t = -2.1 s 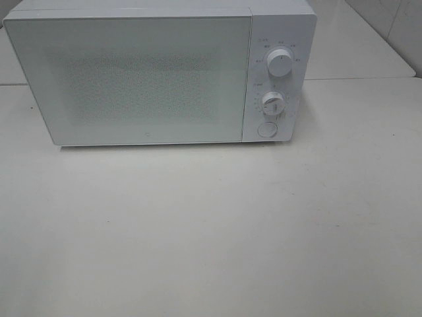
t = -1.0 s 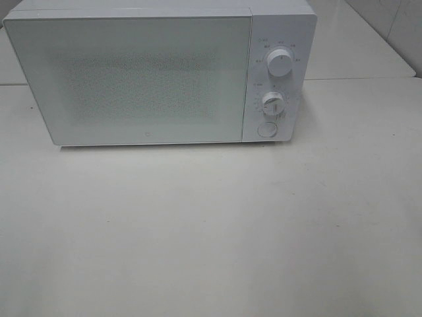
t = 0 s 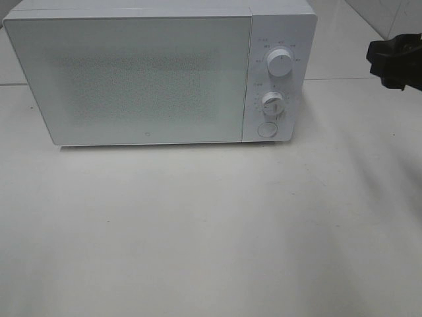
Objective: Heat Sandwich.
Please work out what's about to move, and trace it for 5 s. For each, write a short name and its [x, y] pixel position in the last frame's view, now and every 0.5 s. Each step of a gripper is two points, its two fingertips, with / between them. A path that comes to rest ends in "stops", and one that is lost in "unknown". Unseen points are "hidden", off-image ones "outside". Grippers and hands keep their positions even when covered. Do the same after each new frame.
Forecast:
black robot gripper: [372, 46]/[382, 44] [355, 67]/[366, 65] [339, 87]/[349, 85] [319, 111]/[328, 110] [294, 142]/[302, 142] [295, 136]/[302, 137] [304, 132]/[308, 136] [311, 141]/[313, 147] [310, 146]/[311, 152] [296, 147]/[297, 153] [276, 148]/[276, 154]

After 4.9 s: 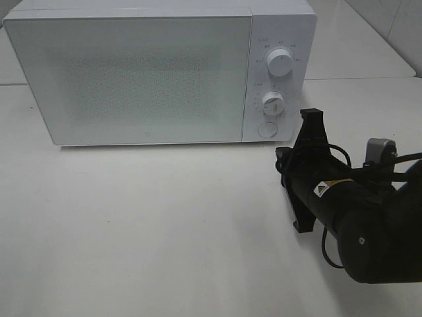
white microwave door: [136, 80] [136, 80] [136, 80] [136, 80] [136, 80] [136, 80] [133, 90] [100, 135] [69, 155] stops
black robot gripper: [278, 149]/[278, 156] [267, 141]/[268, 147] [266, 128]/[266, 134] [263, 128]/[264, 134] [262, 127]/[263, 133] [262, 126]/[263, 132] [262, 125]/[262, 131] [262, 125]/[262, 131] [262, 124]/[262, 130] [266, 125]/[267, 131] [270, 132]/[268, 138]

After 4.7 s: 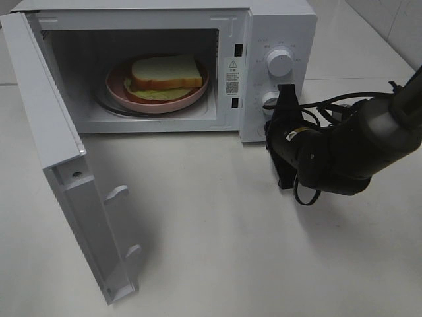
black robot gripper: [268, 125]/[268, 131] [271, 136]/[267, 143] [271, 145]/[265, 153] [275, 169]/[272, 179] [289, 196]/[290, 205] [301, 209]/[302, 218] [311, 217]/[306, 228] [316, 218]/[309, 230] [296, 165]/[288, 180] [261, 138]/[255, 155] [229, 117]/[224, 137]

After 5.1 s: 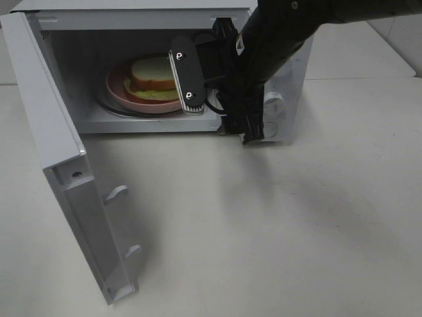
pink plate with sandwich: [158, 84] [158, 84] [158, 84] [158, 84] [158, 84] [159, 85] [162, 87] [163, 93] [163, 100] [163, 107] [179, 119]
black robot gripper: [223, 112]/[218, 133] [201, 104]/[197, 128] [176, 99]/[173, 126] [166, 94]/[164, 124] [161, 97]/[159, 120] [162, 105]/[161, 116] [164, 107]/[164, 117] [172, 112]/[171, 120] [182, 117]/[181, 126] [192, 123]/[191, 131] [215, 135]/[213, 143]

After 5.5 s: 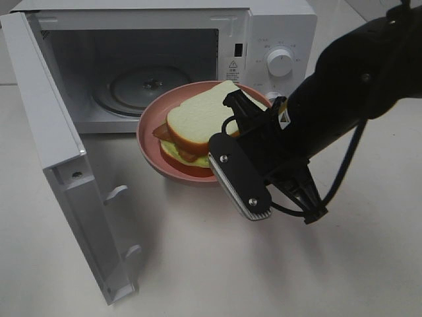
pink plate with sandwich: [206, 133] [240, 146] [283, 170] [323, 181] [377, 173] [418, 174] [421, 176] hidden [421, 162] hidden hidden
black robot gripper: [247, 151]/[245, 160] [288, 167]/[286, 176] [341, 195]/[338, 205] [387, 211]/[384, 221] [418, 202]/[418, 213] [421, 203]/[421, 213] [421, 207]/[421, 217] [421, 199]/[421, 208] [421, 181]/[421, 189] [421, 181]/[420, 189] [415, 191]/[410, 197]

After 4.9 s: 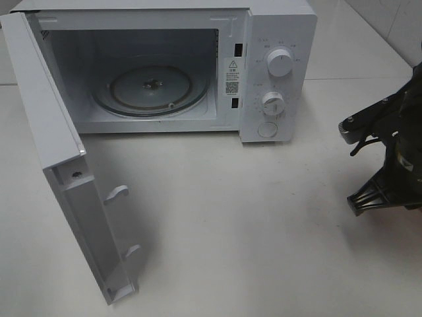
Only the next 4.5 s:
black robot gripper: [419, 188]/[414, 195] [403, 197]/[397, 203] [394, 207]/[388, 213] [396, 205]/[383, 212] [401, 196]/[365, 215] [402, 202]/[361, 208] [415, 188]/[410, 189] outside outside outside

